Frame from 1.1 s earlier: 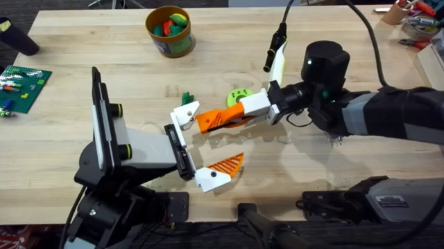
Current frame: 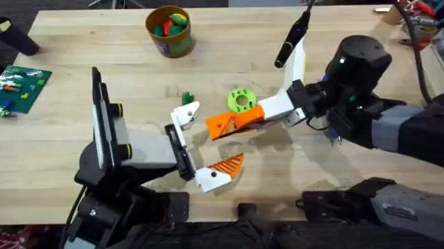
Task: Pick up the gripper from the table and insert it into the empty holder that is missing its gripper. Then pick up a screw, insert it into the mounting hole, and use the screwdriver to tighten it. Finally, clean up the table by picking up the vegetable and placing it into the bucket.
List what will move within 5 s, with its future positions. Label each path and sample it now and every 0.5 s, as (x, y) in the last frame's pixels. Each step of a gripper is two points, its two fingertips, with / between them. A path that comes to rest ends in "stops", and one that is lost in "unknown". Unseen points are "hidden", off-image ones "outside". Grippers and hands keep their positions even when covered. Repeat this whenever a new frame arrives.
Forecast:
orange gripper finger: (232, 124) (229, 122) (226, 121) (222, 123) (219, 123) (217, 123) (216, 123) (215, 123) (212, 122) (209, 120) (205, 116)
robot's right gripper: (237, 123)/(237, 123) (233, 122)/(233, 122) (229, 123)/(229, 123) (227, 121)/(227, 121) (224, 124)/(224, 124) (223, 122)/(223, 122) (221, 123)/(221, 123) (218, 122)/(218, 122) (217, 122)/(217, 122) (214, 122)/(214, 122) (209, 116)/(209, 116)

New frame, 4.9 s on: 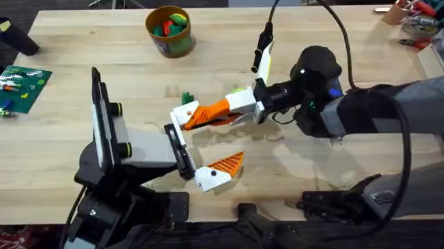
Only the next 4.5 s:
robot's right gripper: (209, 116)/(209, 116) (207, 112)/(207, 112) (203, 110)/(203, 110) (203, 110)/(203, 110) (202, 109)/(202, 109) (202, 109)/(202, 109) (202, 109)/(202, 109) (201, 108)/(202, 110) (198, 98)/(203, 116) (200, 96)/(204, 113)

